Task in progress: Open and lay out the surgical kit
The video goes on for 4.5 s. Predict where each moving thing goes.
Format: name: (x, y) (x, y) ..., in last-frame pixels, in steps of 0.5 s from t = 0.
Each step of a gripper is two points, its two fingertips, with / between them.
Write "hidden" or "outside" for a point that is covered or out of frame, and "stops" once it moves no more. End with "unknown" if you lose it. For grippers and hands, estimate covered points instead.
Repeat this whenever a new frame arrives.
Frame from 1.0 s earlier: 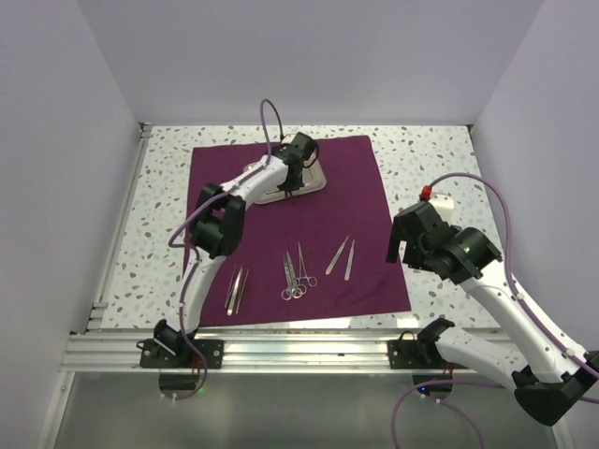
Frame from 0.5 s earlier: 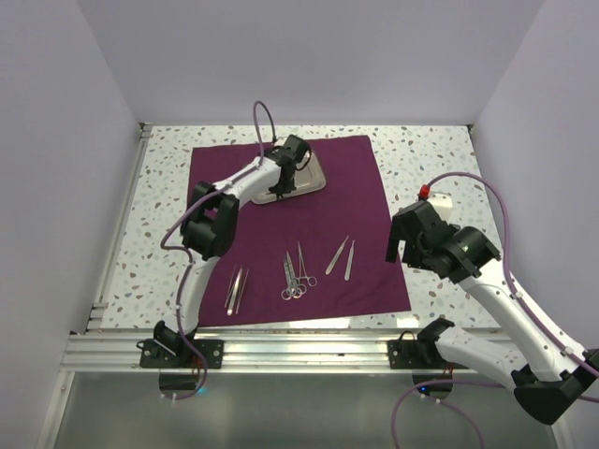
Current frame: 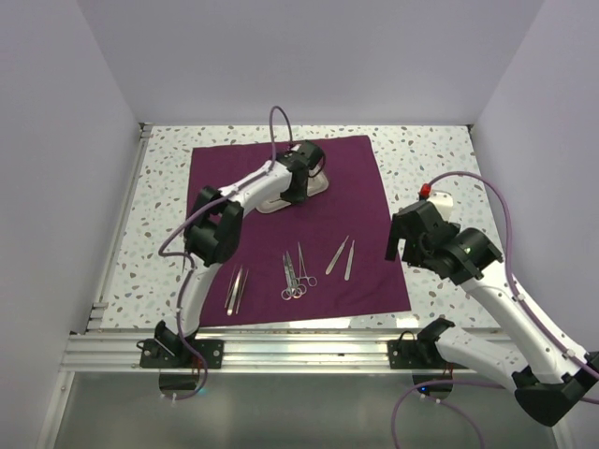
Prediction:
steel scalpel handle: hidden hidden hidden (289, 196) (289, 196) (289, 196) (308, 212) (333, 244) (341, 259) (342, 257)
robot's left gripper: (293, 201)/(293, 201) (309, 206)/(315, 207) (282, 185)/(292, 185) (282, 194)/(292, 194) (286, 197)/(293, 197) (292, 196)/(292, 196) (298, 192)/(298, 192) (341, 253)/(341, 253) (332, 262)/(357, 266) (268, 181)/(296, 183)
robot's right gripper: (394, 250)/(430, 256) (397, 250)/(433, 257) (400, 254)/(436, 260) (398, 253)/(435, 259) (397, 253)/(434, 258) (398, 252)/(435, 258) (398, 251)/(434, 256) (399, 251)/(437, 256) (399, 248)/(437, 254) (385, 220)/(422, 225)

